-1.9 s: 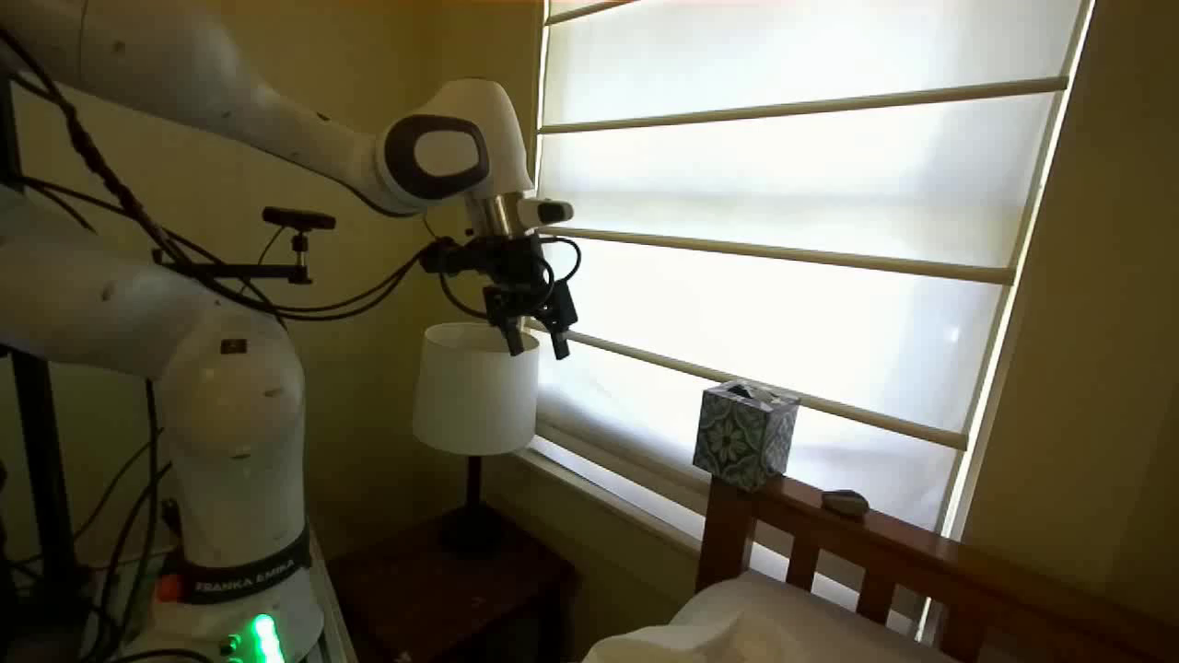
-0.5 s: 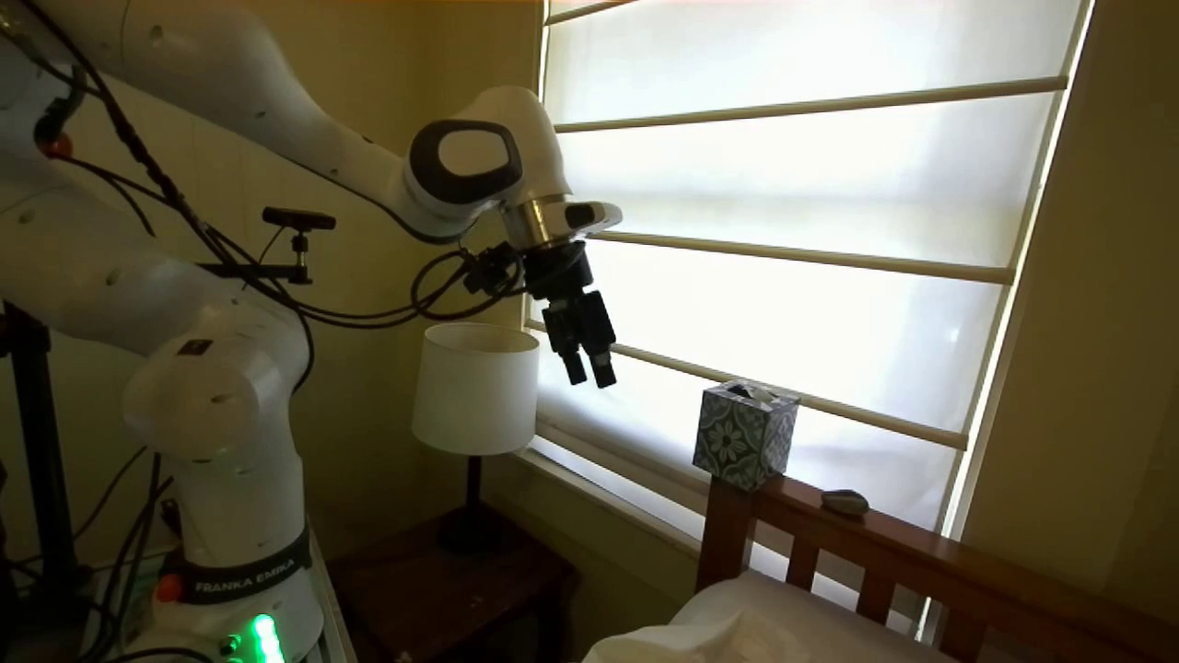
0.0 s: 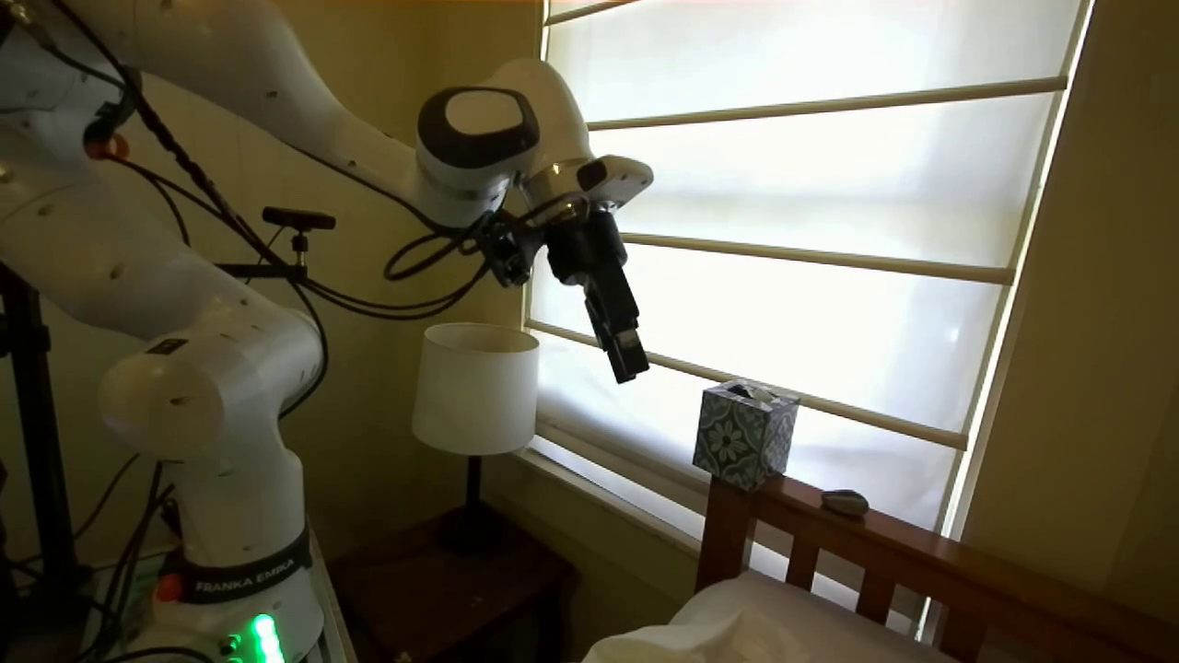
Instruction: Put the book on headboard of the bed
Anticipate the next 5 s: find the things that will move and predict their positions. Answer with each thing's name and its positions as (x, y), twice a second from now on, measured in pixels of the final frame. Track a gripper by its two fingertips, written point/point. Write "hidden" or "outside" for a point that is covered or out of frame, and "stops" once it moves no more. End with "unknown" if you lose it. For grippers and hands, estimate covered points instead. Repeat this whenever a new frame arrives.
gripper: (642, 370)/(631, 379) (642, 368)/(641, 377) (708, 376)/(696, 388) (786, 402)/(758, 421) (771, 450)/(755, 461) (806, 579)/(812, 587) outside outside outside outside outside

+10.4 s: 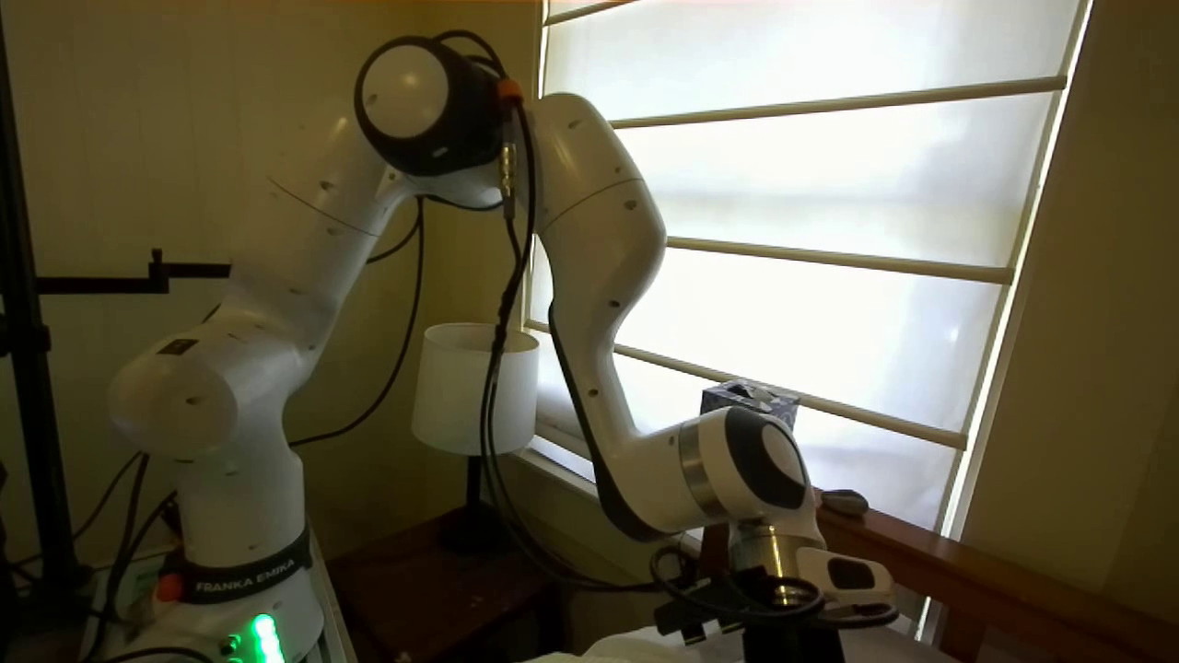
paperback fairy tale book: hidden hidden hidden hidden hidden (967, 648) (1015, 610) (1023, 597) (980, 604) (931, 569) (885, 505)
gripper: outside outside outside outside outside outside (1038, 578)/(1011, 605) (1025, 571)/(998, 598) (983, 588)/(957, 613) (919, 511)/(900, 536) (824, 383)/(812, 403)

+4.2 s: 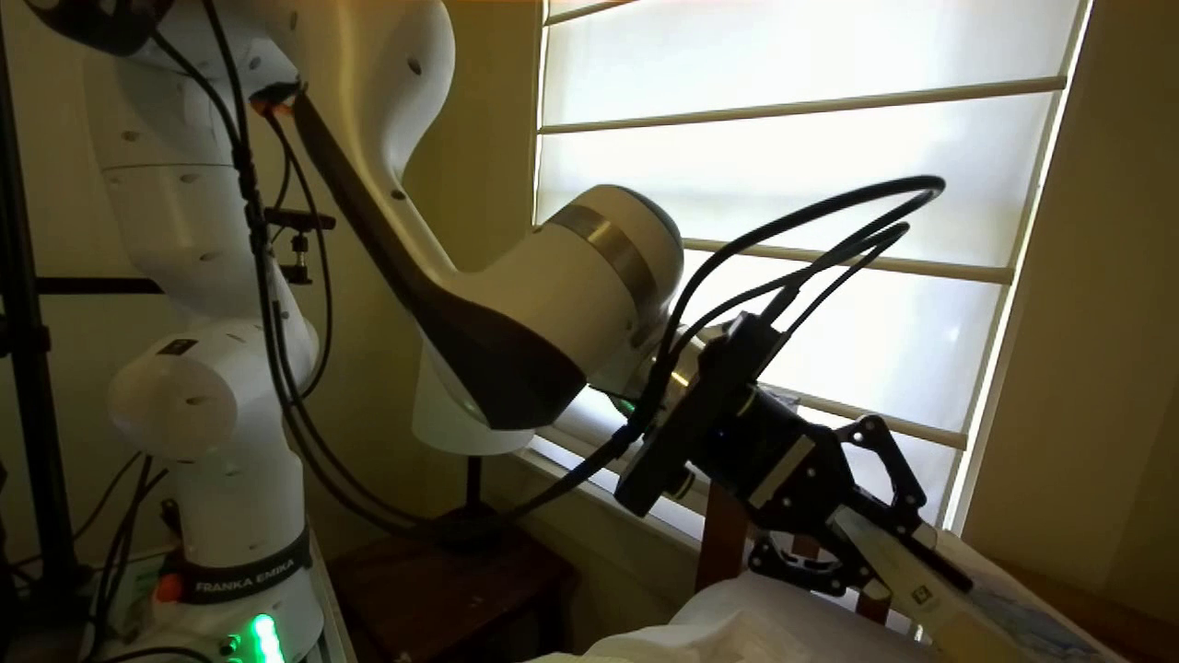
paperback fairy tale book: (958, 608) (913, 543) (867, 479) (827, 442) (816, 490) (781, 498) (768, 495) (846, 485) (924, 474) (978, 482) (1020, 493)
gripper: (964, 583)/(939, 609) (871, 435)/(855, 457) (824, 380)/(812, 400) (815, 414)/(803, 433) (840, 472)/(827, 494) (797, 486)/(786, 506) (790, 460)/(784, 483) (910, 434)/(903, 458) (934, 455)/(926, 479) (1007, 443)/(999, 465) (1030, 472)/(1020, 493)

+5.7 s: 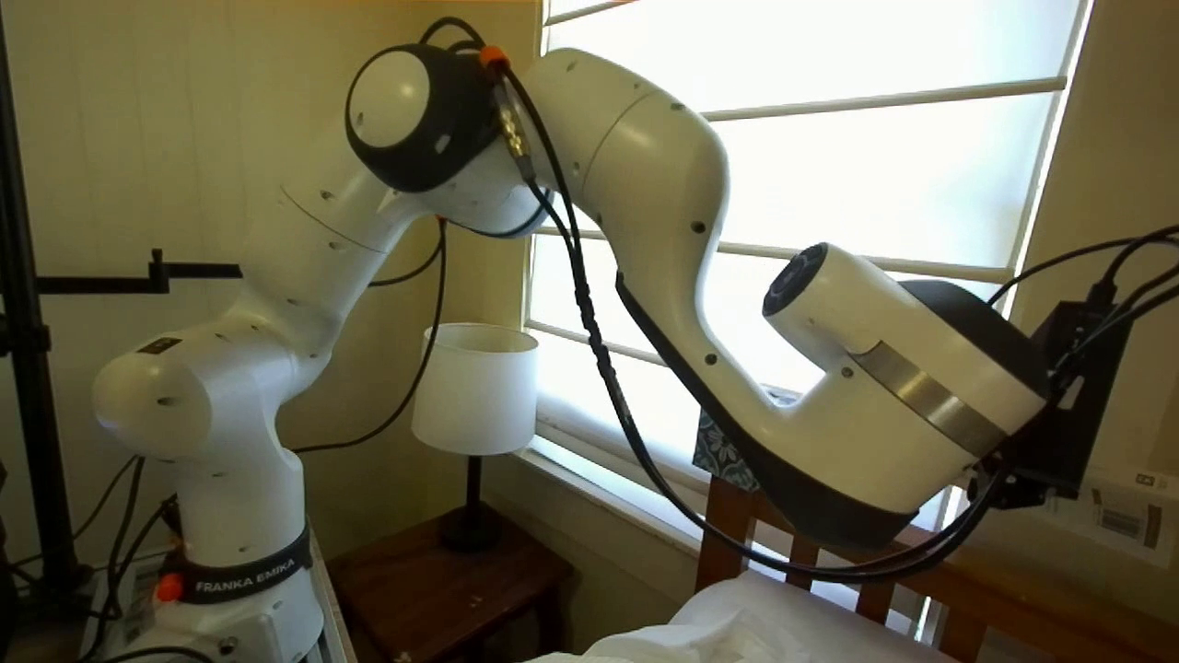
paperback fairy tale book: (1054, 492) (1020, 540) (1008, 551) (1010, 533) (1010, 527) (1007, 527) (987, 545) (979, 550) stops
gripper: (1065, 470)/(1058, 491) (1025, 524)/(1018, 543) (1014, 535)/(1006, 554) (1017, 507)/(1011, 525) (1020, 516)/(1014, 534) (1013, 514)/(1008, 532) (997, 537)/(992, 555) (991, 550)/(984, 567) (989, 552)/(982, 569) (983, 546)/(977, 563) (985, 544)/(969, 582)

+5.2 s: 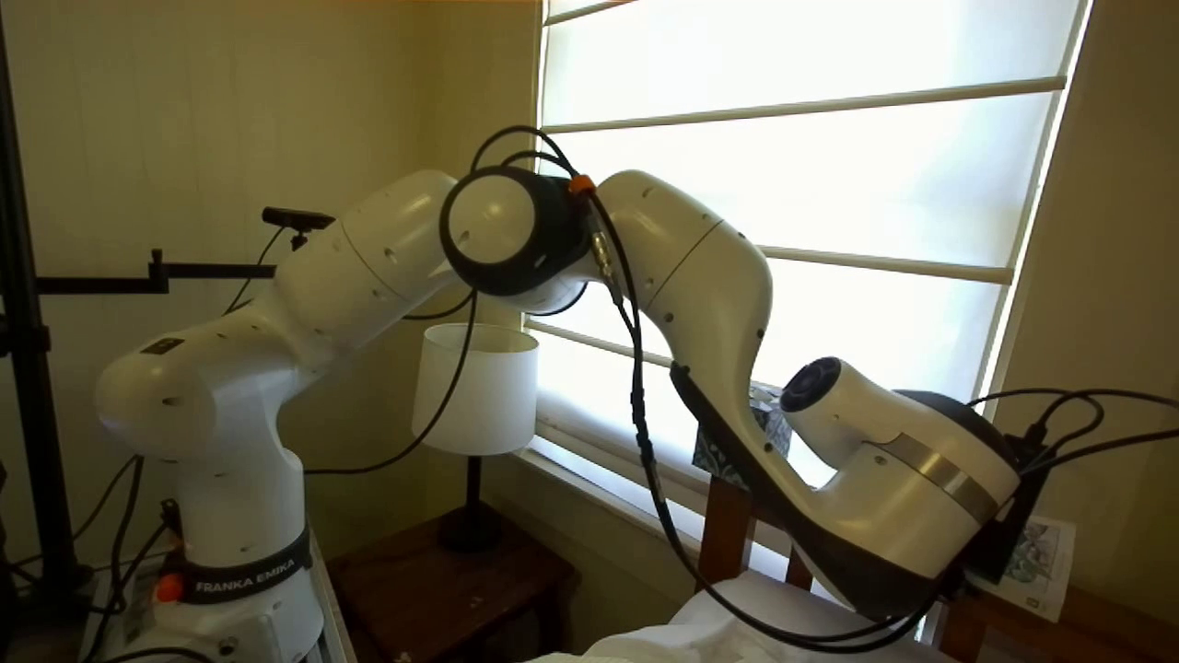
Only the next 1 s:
gripper: (990, 537)/(967, 589) (1015, 519)/(983, 586) (999, 517)/(962, 586)

